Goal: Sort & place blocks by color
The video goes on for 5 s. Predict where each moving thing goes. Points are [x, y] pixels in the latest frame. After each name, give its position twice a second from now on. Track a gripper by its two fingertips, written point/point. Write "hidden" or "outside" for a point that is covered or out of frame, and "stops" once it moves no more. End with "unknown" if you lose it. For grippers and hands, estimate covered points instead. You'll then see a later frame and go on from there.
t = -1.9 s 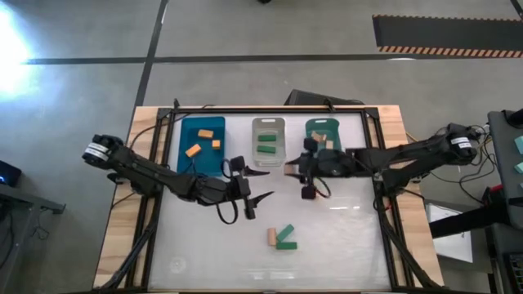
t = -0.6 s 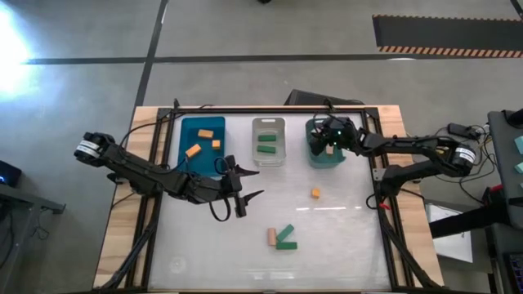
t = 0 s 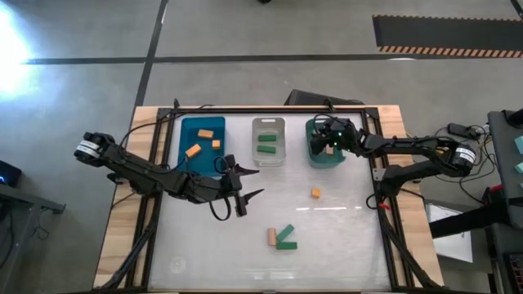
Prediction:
orange block: [315, 193] [315, 193] [315, 193] [315, 193] hidden hidden hidden hidden hidden [271, 197] [271, 197]
robot's left gripper: [260, 172]/[264, 188] [260, 173]/[265, 189] [261, 176]/[266, 191] [259, 170]/[264, 186] [253, 165]/[258, 181] [253, 164]/[258, 180] [253, 162]/[258, 179] [254, 165]/[259, 182] [259, 182]/[260, 199] [264, 186]/[265, 203] [272, 187]/[274, 202]
robot's right gripper: [311, 133]/[317, 130] [309, 136]/[315, 132] [305, 155]/[309, 150] [304, 185]/[309, 180] [310, 194]/[323, 187] [307, 200]/[320, 194] [312, 196]/[319, 193] [304, 192]/[309, 187] [277, 195]/[279, 188] [275, 202]/[275, 194] [274, 203]/[274, 195]

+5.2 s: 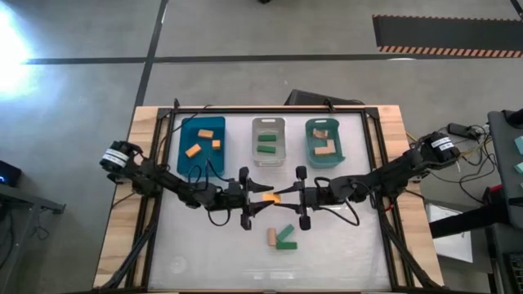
orange block: [271, 198] [271, 197] [267, 192] hidden hidden hidden hidden hidden [202, 159] stops
robot's left gripper: [273, 188]/[274, 200] [273, 190]/[274, 198] [270, 186]/[272, 193] [224, 151]/[228, 155] [202, 147]/[207, 150] [201, 150]/[209, 155] [210, 149]/[218, 155] [228, 157]/[235, 165] [240, 171]/[246, 182] stops
robot's right gripper: [274, 203]/[274, 195] [274, 204]/[274, 194] [281, 199]/[281, 184] [298, 186]/[300, 171] [296, 189]/[297, 175] [295, 190]/[296, 175] [295, 191]/[297, 178] [293, 205]/[294, 192] [295, 227]/[292, 214] [289, 238]/[283, 226] [288, 238]/[282, 227]

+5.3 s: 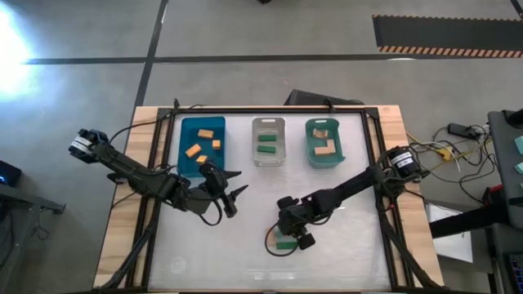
green block: [283, 231] hidden hidden [267, 133] stops
tan wooden cylinder: [270, 237] [265, 237] [260, 237] [256, 237] [254, 237] [255, 237] [257, 237] [255, 238] [254, 238] [255, 238] hidden
robot's left gripper: [242, 173]/[248, 185] [238, 164]/[244, 175] [243, 185]/[246, 198] [239, 195]/[241, 208] [238, 194]/[240, 206] [238, 191]/[240, 204] [238, 191]/[240, 204] [239, 192]/[242, 204] [242, 198]/[244, 211] [251, 232]/[245, 244] [260, 236]/[251, 243]
robot's right gripper: [286, 235]/[283, 229] [288, 225]/[286, 220] [277, 177]/[276, 172] [271, 140]/[270, 135] [269, 136]/[269, 132] [268, 137]/[268, 132] [269, 136]/[270, 129] [275, 158]/[274, 151] [285, 199]/[284, 192] [297, 212]/[296, 205] [297, 212]/[295, 206]

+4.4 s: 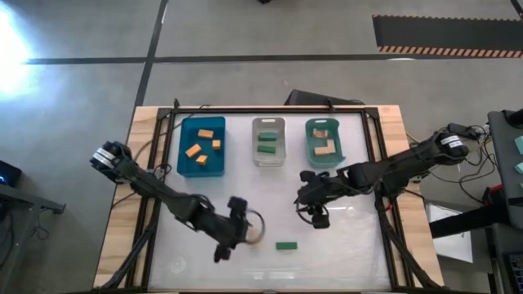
tan wooden cylinder: [255, 238] hidden hidden hidden hidden hidden hidden hidden [264, 200] [268, 196] [271, 193]
robot's left gripper: [253, 227]/[249, 240] [259, 237]/[250, 244] [259, 236]/[249, 242] [262, 237]/[252, 243] [260, 237]/[255, 241] [267, 216]/[263, 221] [266, 201]/[266, 209] [265, 199]/[265, 207] [265, 198]/[266, 206] [266, 197]/[266, 205] [264, 193]/[265, 208]
robot's right gripper: [296, 211]/[294, 204] [297, 212]/[295, 206] [296, 212]/[295, 206] [296, 213]/[295, 205] [295, 210]/[294, 203] [286, 209]/[285, 202] [283, 206]/[281, 200] [268, 210]/[267, 197] [264, 209]/[263, 196] [263, 205]/[262, 196] [263, 204]/[263, 196]

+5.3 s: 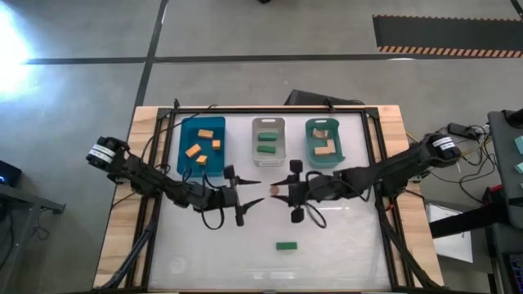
tan wooden cylinder: [274, 190] hidden hidden hidden hidden hidden [320, 143] stops
robot's left gripper: [261, 183]/[264, 197] [261, 183]/[264, 197] [261, 183]/[264, 197] [261, 183]/[264, 197] [261, 183]/[264, 197] [261, 183]/[264, 197] [261, 184]/[264, 198] [263, 192]/[266, 205] [270, 211]/[271, 226] [289, 226]/[290, 240] [286, 240]/[286, 254]
robot's right gripper: [270, 194]/[270, 186] [302, 154]/[304, 147] [319, 135]/[321, 129] [311, 134]/[315, 130] [311, 131]/[316, 129] [309, 132]/[317, 128] [305, 133]/[312, 128] [301, 155]/[306, 147] [300, 174]/[303, 164] [303, 187]/[304, 177] [303, 187]/[304, 177]

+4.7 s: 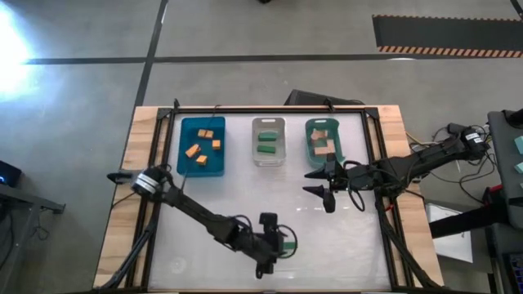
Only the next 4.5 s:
green block: [287, 246] [287, 246] [287, 246] [290, 243] [293, 239] [277, 215] [270, 208] [270, 204] [272, 193] [273, 180]
robot's left gripper: [289, 238]/[288, 252] [288, 239]/[288, 253] [285, 239]/[286, 251] [286, 243]/[286, 249] [291, 236]/[290, 242] [277, 212]/[277, 219] [266, 204]/[267, 211] [267, 200]/[268, 208] [267, 200]/[268, 208] [265, 192]/[267, 206]
robot's right gripper: [303, 188]/[305, 177] [303, 187]/[304, 176] [303, 187]/[304, 176] [303, 186]/[304, 176] [303, 194]/[304, 181] [292, 203]/[292, 190] [284, 210]/[284, 196] [275, 207]/[275, 193] [271, 205]/[271, 199] [269, 195]/[270, 189]

